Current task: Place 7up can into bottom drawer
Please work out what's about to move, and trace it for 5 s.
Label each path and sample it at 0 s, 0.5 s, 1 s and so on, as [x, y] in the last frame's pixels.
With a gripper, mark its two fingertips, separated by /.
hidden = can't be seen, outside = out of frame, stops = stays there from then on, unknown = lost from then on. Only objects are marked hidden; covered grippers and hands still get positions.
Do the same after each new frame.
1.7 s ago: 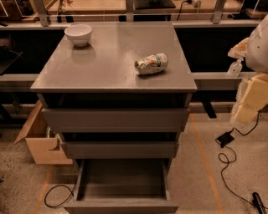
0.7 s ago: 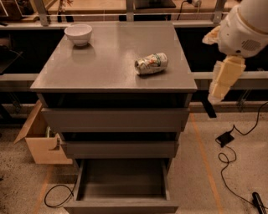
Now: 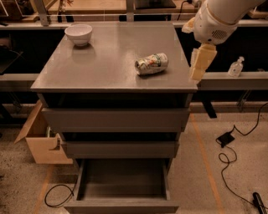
7up can: [151, 64] [151, 64] [151, 64] [151, 64] [151, 64] [151, 64] [151, 64] [152, 66] [153, 64] [160, 71] [162, 93]
robot gripper with yellow fingers: [194, 82]/[183, 30] [182, 77]/[172, 28] [172, 75]/[163, 28] [164, 76]/[155, 31] [159, 79]/[150, 36] [155, 80]/[147, 42] [153, 80]/[147, 50] [151, 79]/[147, 57] [152, 73]/[148, 56] [161, 81]/[155, 62] [162, 103]/[157, 83]

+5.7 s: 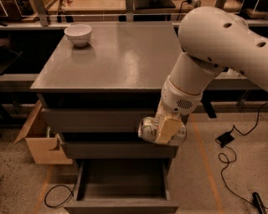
7up can: [162, 131] [163, 137] [161, 153] [157, 165] [153, 176] [151, 175] [149, 170] [146, 165] [145, 164] [144, 166] [145, 172]
robot gripper with yellow fingers: [160, 143]/[157, 122] [161, 149]/[158, 128] [158, 165]/[156, 145] [154, 175]/[153, 155] [150, 185]/[150, 165] [148, 183]/[149, 164] [147, 178]/[147, 160] [144, 174]/[145, 157] [143, 172]/[143, 156] [143, 174]/[143, 158] [144, 179]/[144, 164]

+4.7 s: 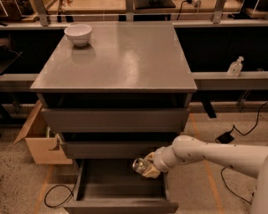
7up can: [144, 168] [145, 174] [145, 178] [142, 181] [140, 181] [137, 179] [134, 178] [133, 179] [132, 179] [129, 181] [126, 182]
robot gripper with yellow fingers: [144, 176]/[144, 160] [144, 181]/[145, 166] [144, 185]/[145, 170] [141, 188]/[142, 173] [139, 188]/[141, 173] [137, 186]/[138, 173] [134, 185]/[136, 172] [133, 186]/[135, 172] [131, 186]/[134, 173] [133, 190]/[136, 169] [135, 194]/[139, 166]

